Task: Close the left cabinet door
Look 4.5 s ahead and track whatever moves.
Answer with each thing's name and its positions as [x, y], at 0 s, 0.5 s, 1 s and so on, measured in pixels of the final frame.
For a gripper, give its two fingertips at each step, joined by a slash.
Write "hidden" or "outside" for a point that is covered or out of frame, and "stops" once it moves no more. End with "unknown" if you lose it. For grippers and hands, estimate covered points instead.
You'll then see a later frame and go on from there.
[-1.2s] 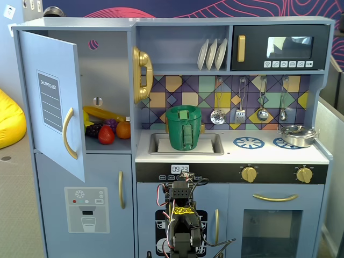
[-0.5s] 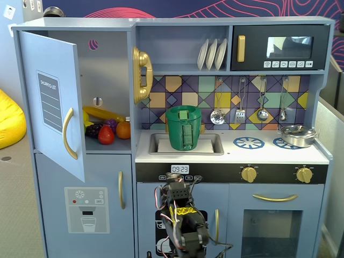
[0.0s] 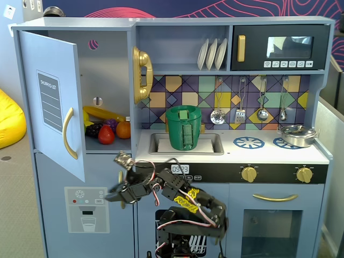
blue door with shopping list: [51, 103] [51, 103] [51, 103] [57, 100] [67, 96] [77, 91] stops
black robot gripper: [104, 198]/[108, 191] [69, 195]/[71, 187] [46, 193]/[47, 184] [54, 182]/[56, 173] [80, 166]/[84, 158] [107, 150]/[112, 143] [138, 174]/[141, 165] [171, 194]/[171, 185] [180, 202]/[180, 194] [181, 203]/[181, 195]

